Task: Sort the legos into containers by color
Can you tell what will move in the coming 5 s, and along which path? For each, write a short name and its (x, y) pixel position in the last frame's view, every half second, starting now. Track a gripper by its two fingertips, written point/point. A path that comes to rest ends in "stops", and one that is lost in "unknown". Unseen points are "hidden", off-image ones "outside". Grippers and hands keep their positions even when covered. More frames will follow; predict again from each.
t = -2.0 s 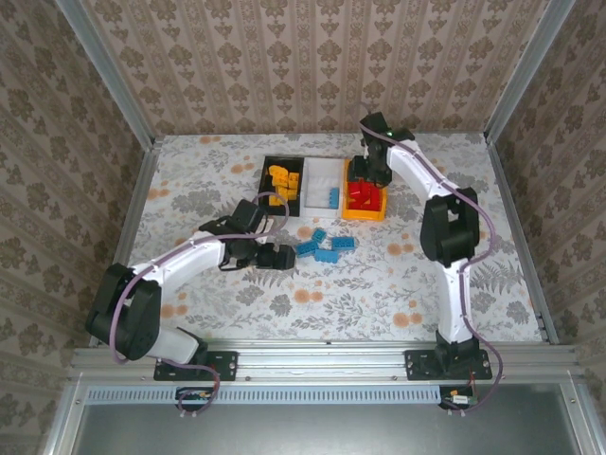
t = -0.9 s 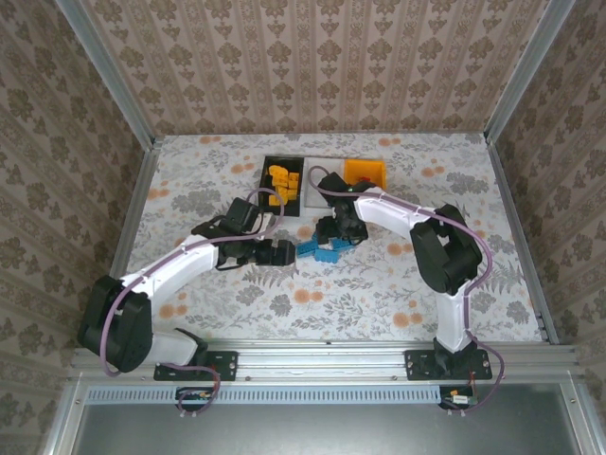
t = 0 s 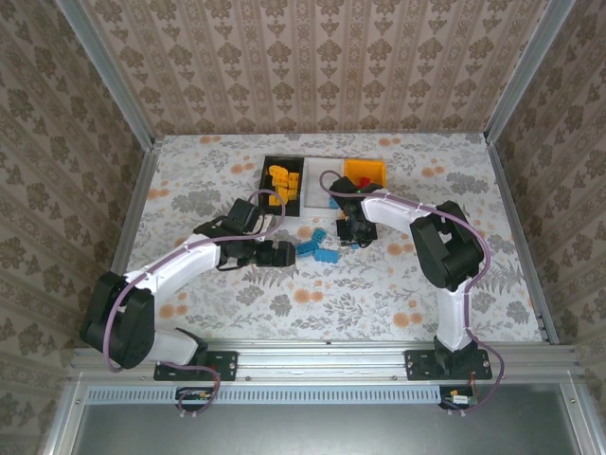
long blue lego brick: (349, 243) (348, 228) hidden hidden (325, 192) (320, 196) (320, 196) hidden (320, 196) stops
robot's right gripper: (348, 243)/(357, 243) (345, 227)/(353, 226) (324, 159)/(333, 158) (320, 180)/(328, 179) (314, 184)/(330, 183) (312, 179)/(333, 178) (327, 222)/(354, 221) (317, 253)/(345, 253) (314, 257)/(341, 256) (321, 256)/(341, 256) (337, 243)/(358, 244)

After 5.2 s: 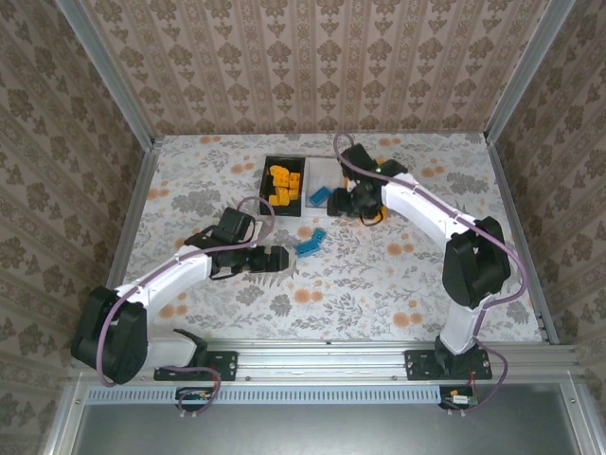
robot's left gripper: (256, 264)/(285, 262) (252, 264)/(281, 261) (251, 266)/(280, 263) (253, 267)/(281, 264) (253, 267)/(281, 264) (263, 259)/(292, 257) (270, 254)/(300, 251) (279, 255)/(310, 253) (290, 244)/(321, 244) (295, 239)/(323, 251) (303, 247)/(326, 258)
robot's right gripper: (335, 213)/(355, 214) (320, 173)/(339, 175) (316, 174)/(334, 175) (313, 174)/(335, 176) (310, 174)/(335, 175) (317, 178)/(344, 181) (337, 174)/(363, 181) (347, 215)/(371, 223) (350, 228)/(375, 235) stops

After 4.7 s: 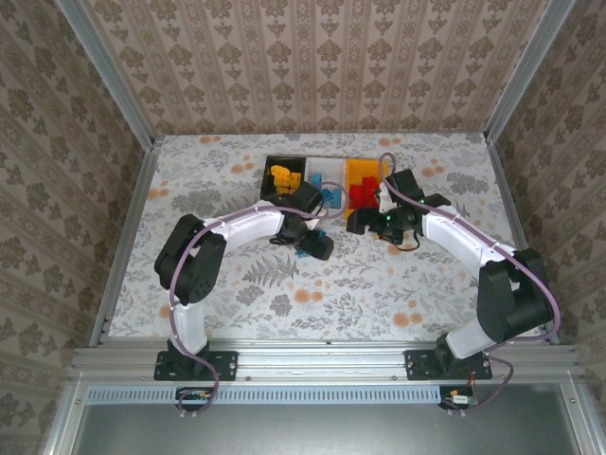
long blue lego brick: (307, 248) (307, 251) (307, 253) hidden hidden hidden (320, 191) (320, 191) (320, 191) (320, 191) hidden
robot's left gripper: (298, 242)/(324, 254) (303, 248)/(324, 258) (303, 250)/(316, 256) (297, 256)/(305, 260) (293, 188)/(302, 189) (321, 177)/(329, 178) (317, 182)/(332, 184) (311, 194)/(331, 200) (287, 244)/(316, 258) (305, 233)/(330, 245) (309, 232)/(329, 241)
robot's right gripper: (350, 229)/(375, 236) (350, 229)/(375, 236) (350, 230)/(375, 237) (353, 233)/(379, 239) (359, 244)/(386, 251) (370, 245)/(398, 253) (371, 245)/(399, 252) (374, 246)/(402, 254) (374, 249)/(402, 258) stops

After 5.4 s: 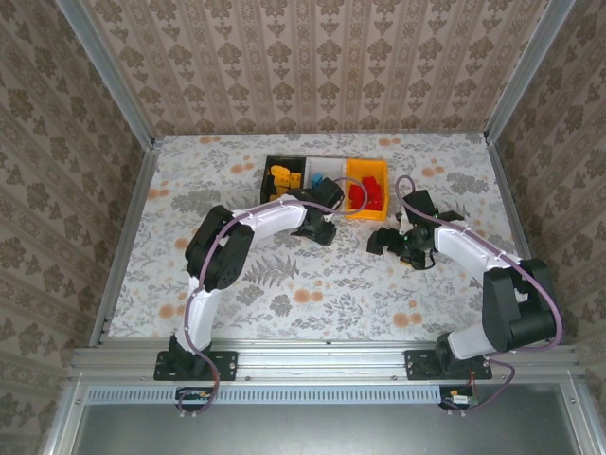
robot's left gripper: (315, 233)/(326, 239) (311, 241)/(319, 244) (309, 180)/(319, 183) (326, 168)/(334, 171) (323, 170)/(332, 172) (320, 167)/(342, 172) (302, 170)/(332, 176) (244, 184)/(276, 190) (196, 214)/(231, 212) (166, 227)/(200, 218) (169, 224)/(202, 218)
robot's right gripper: (372, 251)/(400, 261) (373, 255)/(401, 265) (374, 263)/(402, 273) (374, 262)/(402, 272) (373, 264)/(402, 273) (373, 264)/(402, 274) (375, 255)/(404, 266) (388, 210)/(421, 215) (414, 206)/(448, 207) (404, 214)/(435, 214) (403, 210)/(435, 210)

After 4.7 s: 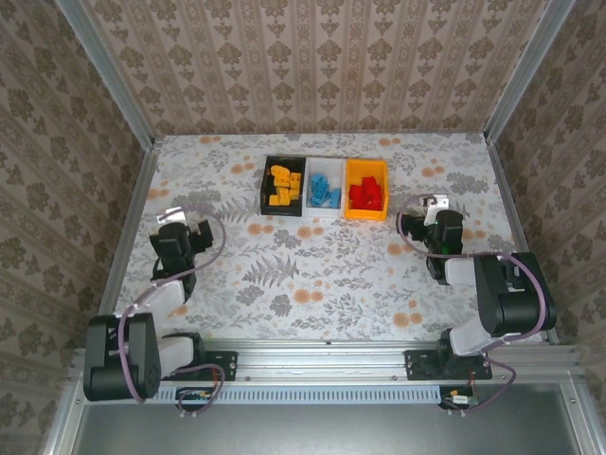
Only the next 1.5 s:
robot's left gripper: (165, 231)/(198, 223) (173, 221)/(206, 217) (180, 213)/(213, 211) (180, 213)/(213, 212)

